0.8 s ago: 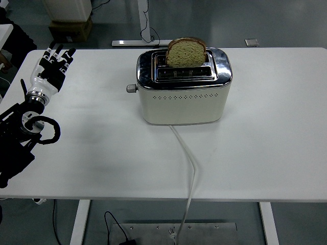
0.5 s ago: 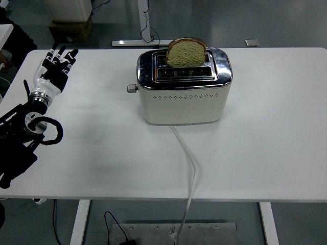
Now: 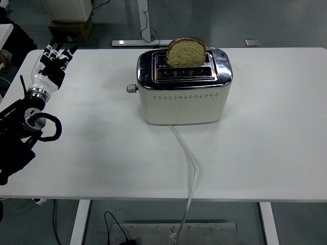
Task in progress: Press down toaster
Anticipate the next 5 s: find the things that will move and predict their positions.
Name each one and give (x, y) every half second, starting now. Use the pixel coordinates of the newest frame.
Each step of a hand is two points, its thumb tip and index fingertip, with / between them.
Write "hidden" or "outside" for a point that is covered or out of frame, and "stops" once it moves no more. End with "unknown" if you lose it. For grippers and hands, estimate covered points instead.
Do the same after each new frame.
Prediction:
bread slice: (186, 56) (186, 56) (186, 56) (186, 56) (186, 56) (186, 56) (186, 56) (186, 56) (186, 57) (186, 60) (186, 65)
silver toaster lever: (132, 88) (132, 88) (132, 88) (132, 88) (132, 88) (132, 88) (132, 88) (132, 88) (132, 90) (133, 92) (134, 96)
black and white robot hand: (77, 47)/(54, 39) (82, 47)/(58, 29) (91, 62)/(74, 27) (93, 80)/(89, 36) (98, 106)/(106, 61) (102, 116)/(117, 71) (105, 122)/(121, 79) (108, 126)/(125, 83) (111, 130)/(130, 88) (114, 133)/(132, 91) (116, 136)/(135, 95)

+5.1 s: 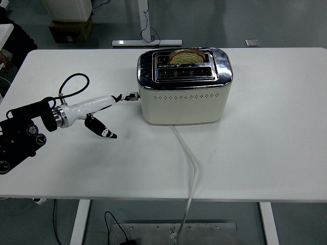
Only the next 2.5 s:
bread slice: (186, 66) (186, 68) (187, 56) stops
silver toaster lever: (134, 96) (134, 100) (132, 88) stops
black and white robot hand: (117, 137)/(135, 95) (113, 140)/(130, 98) (114, 132)/(124, 90) (101, 78)/(93, 38) (94, 62)/(76, 35) (91, 66)/(71, 53)

